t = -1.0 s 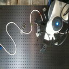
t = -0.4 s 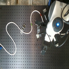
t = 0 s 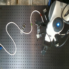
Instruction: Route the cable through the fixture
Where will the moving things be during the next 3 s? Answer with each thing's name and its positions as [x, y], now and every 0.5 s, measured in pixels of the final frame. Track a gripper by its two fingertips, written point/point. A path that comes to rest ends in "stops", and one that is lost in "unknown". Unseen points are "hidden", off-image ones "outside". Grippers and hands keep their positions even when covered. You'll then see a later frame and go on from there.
robot gripper: [50, 29]/[49, 30] [54, 29]/[53, 30] [58, 30]/[57, 31] [59, 30]/[58, 31] [58, 31]/[58, 32] [56, 31]/[55, 32] [54, 31]/[53, 32]

